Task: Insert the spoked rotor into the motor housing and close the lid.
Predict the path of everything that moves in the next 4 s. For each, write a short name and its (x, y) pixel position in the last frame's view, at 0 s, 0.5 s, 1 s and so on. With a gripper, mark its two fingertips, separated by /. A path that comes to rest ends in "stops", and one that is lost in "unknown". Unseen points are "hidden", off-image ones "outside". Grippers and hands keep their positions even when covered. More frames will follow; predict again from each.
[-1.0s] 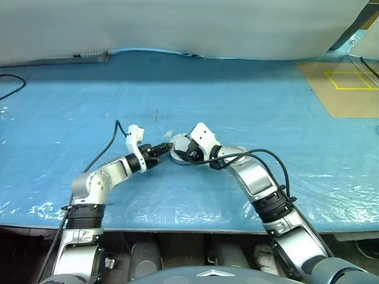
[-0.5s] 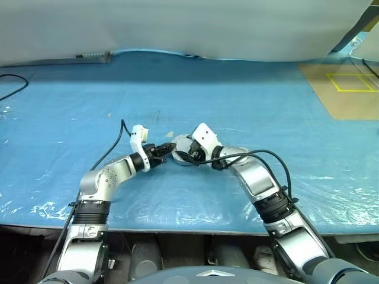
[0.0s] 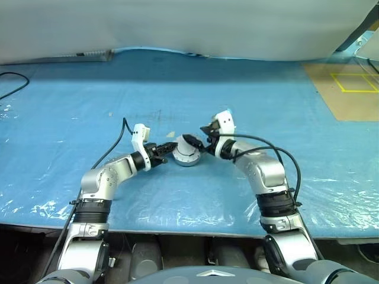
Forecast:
round silver motor housing with lid: (187, 150) (188, 150) (188, 151) (187, 153) (185, 146) (178, 130) (171, 133) (169, 134) (168, 119)
left gripper: (178, 144)/(172, 154) (179, 144)/(173, 154) (179, 145)/(173, 154) (177, 146)/(173, 155) (172, 130)/(168, 143) (168, 127)/(168, 141) (169, 124)/(168, 140) (168, 127)/(167, 140) (167, 109)/(165, 120)
right gripper: (182, 135)/(198, 133) (188, 144)/(196, 147) (190, 150)/(194, 156) (192, 156)/(194, 160) (192, 151)/(193, 156) (185, 137)/(187, 142) (177, 138)/(181, 144) (176, 132)/(182, 144) (196, 138)/(214, 129)

